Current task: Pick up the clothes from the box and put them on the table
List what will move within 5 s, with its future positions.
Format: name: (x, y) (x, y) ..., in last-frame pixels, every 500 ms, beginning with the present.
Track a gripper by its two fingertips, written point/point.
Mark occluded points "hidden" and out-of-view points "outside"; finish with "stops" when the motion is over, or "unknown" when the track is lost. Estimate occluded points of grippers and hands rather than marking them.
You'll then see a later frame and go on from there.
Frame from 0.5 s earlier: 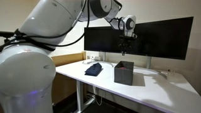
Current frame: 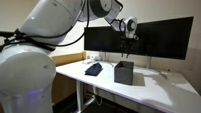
gripper: (127, 58)/(123, 57) (132, 65)/(123, 63) (132, 66)/(124, 65) (128, 69)/(121, 67) (123, 69)/(120, 67) (124, 70)/(124, 68) (124, 71)/(125, 69) (126, 71)/(128, 69) (126, 75)/(127, 73) (126, 76)/(126, 74) (126, 75)/(126, 75)

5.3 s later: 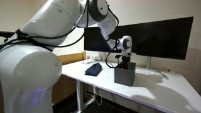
pink floral cloth: (125, 73) (125, 72) (125, 67) (123, 61) (120, 54) (117, 47) (110, 44) (103, 46) (98, 50) (93, 53) (93, 71)
gripper: (126, 75)/(126, 75) (126, 72)/(125, 71) (126, 63)/(126, 63) (125, 55)/(125, 55) (123, 47)/(122, 47) (118, 38)/(117, 38) (110, 35)/(109, 35) (103, 38)/(102, 38) (98, 42)/(97, 42) (94, 44)/(93, 44) (95, 44)/(91, 44)

